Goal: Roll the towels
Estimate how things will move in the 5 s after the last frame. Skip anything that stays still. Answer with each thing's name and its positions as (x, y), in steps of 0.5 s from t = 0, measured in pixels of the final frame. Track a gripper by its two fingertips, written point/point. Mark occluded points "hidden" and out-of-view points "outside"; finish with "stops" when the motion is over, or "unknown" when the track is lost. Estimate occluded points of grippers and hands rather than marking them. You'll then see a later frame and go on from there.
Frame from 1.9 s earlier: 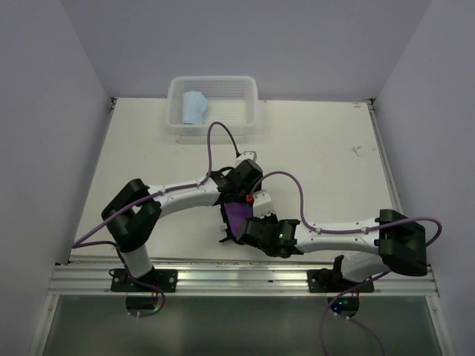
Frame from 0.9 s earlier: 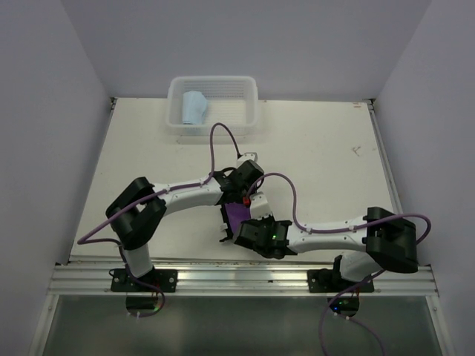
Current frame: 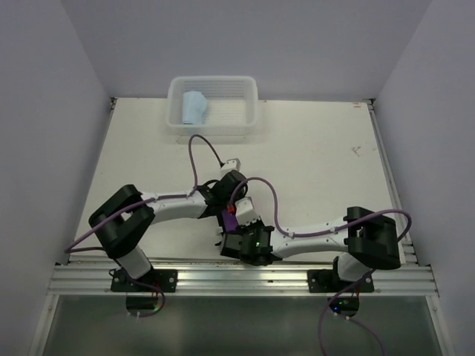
purple towel with black trim: (237, 219) (234, 222) (231, 224) (226, 227) (225, 228) stops
robot's left gripper: (246, 202)/(246, 202) (241, 202)/(241, 202) (236, 205)/(236, 205) (232, 206)/(232, 206) (228, 207)/(228, 207) (228, 206)/(228, 206) (227, 205)/(227, 205) (225, 203)/(233, 199) (236, 190)/(249, 188) (233, 194)/(248, 195) (234, 197)/(249, 199)
robot's right gripper: (258, 227)/(259, 227) (250, 233)/(251, 232) (244, 239)/(249, 235) (240, 241)/(252, 233) (251, 226)/(262, 223) (239, 233)/(250, 230) (237, 231)/(239, 231) (240, 231)/(240, 231) stops

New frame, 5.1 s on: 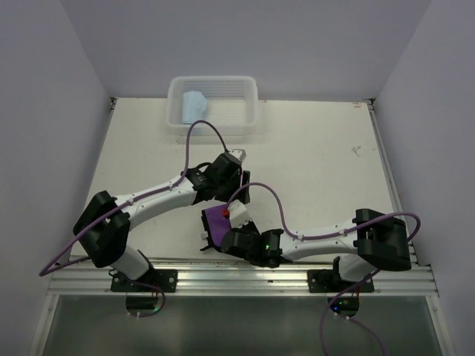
robot's left gripper: (233, 198)/(249, 200) (231, 204)/(246, 207) (229, 205)/(242, 208) (228, 207)/(236, 209) (226, 212)/(230, 213) (226, 215)/(227, 215) (225, 215)/(225, 215) (223, 215)/(223, 215) (219, 214)/(219, 214) stops
robot's right gripper: (242, 231)/(242, 231) (242, 231)/(242, 231) (241, 231)/(242, 231) (241, 232)/(241, 232) (240, 232)/(241, 232) (234, 236)/(235, 235) (232, 241)/(238, 237) (238, 236)/(246, 232) (240, 232)/(250, 231) (233, 236)/(246, 234) (232, 235)/(247, 234)

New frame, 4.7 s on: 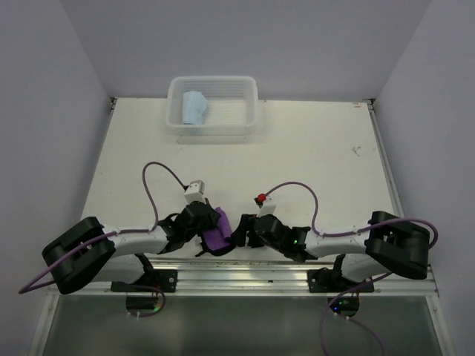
robot's left gripper: (218, 214)/(218, 214) (218, 214)/(218, 214) (217, 214)/(217, 214) (216, 214)/(216, 214) (215, 214)/(216, 213) (220, 202)/(232, 201) (221, 213)/(234, 213) (220, 217)/(230, 218) (224, 221)/(225, 221) (220, 223)/(221, 223) (217, 222)/(218, 222)
robot's right gripper: (231, 236)/(246, 234) (230, 234)/(245, 234) (223, 233)/(237, 233) (220, 239)/(228, 239) (226, 239)/(228, 238) (235, 239)/(237, 238) (236, 236)/(239, 235) (233, 238)/(235, 237) (233, 238)/(235, 237) (232, 240)/(235, 238) (227, 246)/(242, 237)

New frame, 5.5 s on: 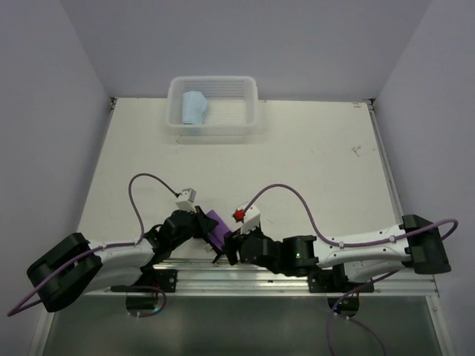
purple towel with black trim: (221, 234) (222, 233) (222, 223) (222, 223) (219, 225) (218, 227) (217, 228) stops
robot's left gripper: (215, 221)/(216, 221) (217, 220)/(218, 220) (219, 211)/(220, 211) (219, 212)/(220, 212) (209, 218)/(220, 216) (208, 219)/(225, 217) (202, 216)/(220, 212) (203, 217)/(221, 213) (200, 223)/(218, 219) (202, 221)/(220, 216) (201, 215)/(221, 210)
robot's right gripper: (222, 246)/(238, 236) (230, 228)/(245, 227) (226, 232)/(239, 233) (227, 234)/(236, 234) (230, 235)/(232, 235) (229, 236)/(231, 236) (230, 236)/(232, 236) (228, 237)/(230, 237) stops

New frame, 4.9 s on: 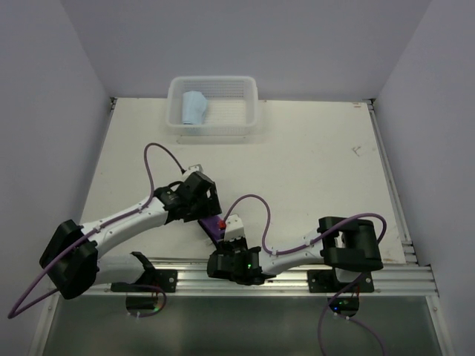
robot's left gripper: (200, 216)/(220, 211) (205, 220)/(224, 215) (206, 220)/(220, 218) (212, 219)/(220, 217) (219, 220)/(220, 220) (219, 219)/(219, 218) (219, 217)/(220, 217) (219, 217)/(219, 217) (218, 216)/(219, 216) (217, 217)/(217, 217) (213, 218)/(214, 218)
robot's right gripper: (228, 241)/(231, 240) (228, 241)/(231, 240) (228, 241)/(231, 240) (229, 241)/(232, 240) (229, 243)/(231, 242) (223, 262)/(231, 254) (214, 268)/(221, 259) (233, 229)/(234, 229) (227, 235)/(231, 234) (221, 238)/(230, 236) (218, 242)/(232, 236)

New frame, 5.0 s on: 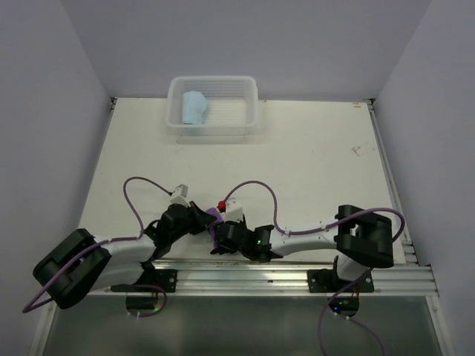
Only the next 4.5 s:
purple towel with black trim: (217, 228) (216, 228) (212, 227) (212, 227) hidden hidden (204, 159) (208, 135) (219, 100) (236, 108)
robot's left gripper: (213, 218)/(214, 218) (212, 218)/(214, 217) (199, 207)/(211, 202) (182, 202)/(193, 195) (178, 198)/(188, 190) (177, 199)/(187, 191) (176, 190)/(186, 182) (168, 174)/(179, 167) (171, 179)/(182, 173) (177, 183)/(189, 177)
robot's right gripper: (218, 242)/(232, 236) (217, 243)/(228, 238) (215, 241)/(222, 238) (215, 242)/(222, 239) (221, 237)/(226, 234) (220, 205)/(225, 203) (213, 170)/(218, 168) (212, 142)/(217, 141) (220, 107)/(224, 107) (237, 114)/(241, 114)

